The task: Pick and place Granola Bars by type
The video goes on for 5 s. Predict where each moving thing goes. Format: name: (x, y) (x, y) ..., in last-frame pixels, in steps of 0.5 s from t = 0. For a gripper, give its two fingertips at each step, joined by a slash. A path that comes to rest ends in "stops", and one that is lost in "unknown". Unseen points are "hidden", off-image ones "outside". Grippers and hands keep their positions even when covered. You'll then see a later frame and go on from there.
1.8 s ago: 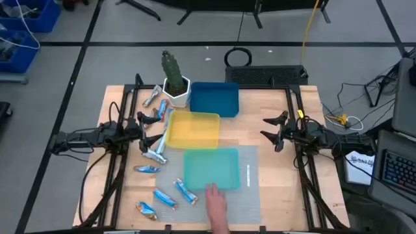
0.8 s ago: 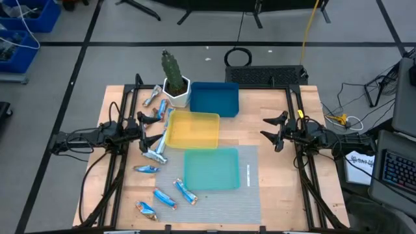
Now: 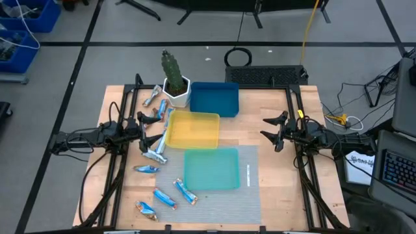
left gripper: (161, 119)/(163, 135) (161, 119)/(163, 135) (160, 119)/(162, 134) (153, 110)/(156, 127) (150, 95)/(152, 116) (160, 90)/(160, 113) (163, 93)/(160, 114) (166, 95)/(160, 116) (163, 95)/(156, 114) (153, 91)/(150, 106) (148, 85)/(150, 98)

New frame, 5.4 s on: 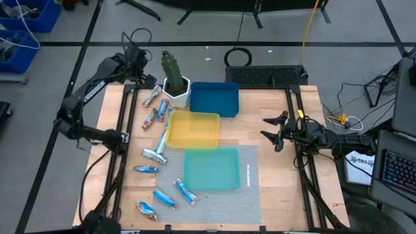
left gripper: (142, 81)/(153, 88) (142, 83)/(155, 90) (143, 87)/(156, 94) (144, 91)/(157, 100) (146, 94)/(158, 103) (147, 95)/(159, 104) (147, 95)/(159, 105) (148, 96)/(159, 106) (149, 96)/(158, 104) (151, 97)/(158, 102) (149, 95)/(156, 100)

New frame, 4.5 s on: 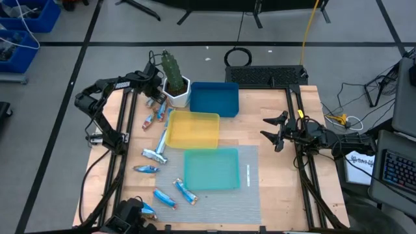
silver granola bar: (153, 98) (151, 96) (149, 94) (146, 92) (146, 88) (144, 82) (140, 75) (125, 54) (109, 45) (123, 52) (144, 63)
left gripper: (151, 97)/(158, 102) (149, 95)/(156, 100) (147, 93)/(154, 98) (144, 92)/(151, 96) (144, 88)/(151, 93) (142, 84)/(148, 89) (139, 78)/(145, 84) (125, 54)/(130, 61) (110, 45)/(114, 51) (124, 53)/(128, 59) (145, 63)/(149, 69)

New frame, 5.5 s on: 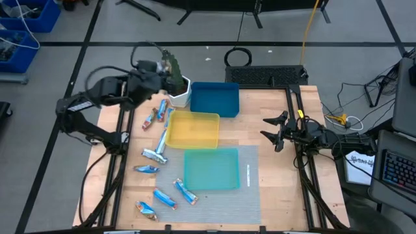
silver granola bar: (166, 73) (170, 90) (174, 107) (177, 120) (177, 126) (178, 130) stops
left gripper: (166, 74)/(170, 80) (170, 91)/(175, 95) (174, 108)/(180, 110) (176, 120)/(183, 122) (175, 126)/(183, 128) (176, 129)/(183, 131) (175, 130)/(186, 133) (174, 128)/(189, 134) (173, 124)/(191, 132) (169, 117)/(183, 128) (161, 116)/(167, 132)

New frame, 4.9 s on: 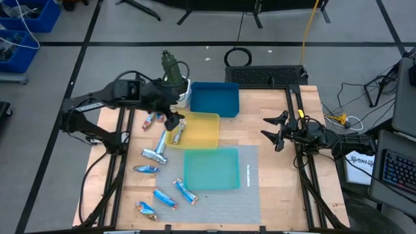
left gripper: (162, 114)/(170, 129) (158, 124)/(155, 142) (153, 134)/(139, 154) (158, 152)/(139, 168) (169, 170)/(152, 183) (177, 180)/(160, 191) (181, 186)/(165, 197) (184, 191)/(168, 201) (187, 196)/(172, 206) stops

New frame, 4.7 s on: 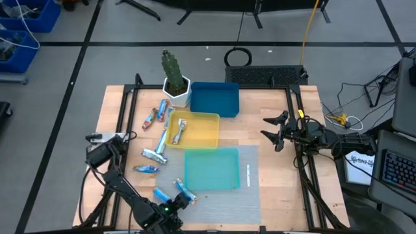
left gripper: (187, 198)/(173, 208) (188, 195)/(175, 205) (190, 191)/(177, 201) (190, 189)/(178, 199) (189, 190)/(181, 197) (189, 192)/(183, 196) (191, 193)/(185, 198) (195, 180)/(189, 185) (200, 150)/(194, 154) (206, 120)/(200, 123) (209, 102)/(203, 105)

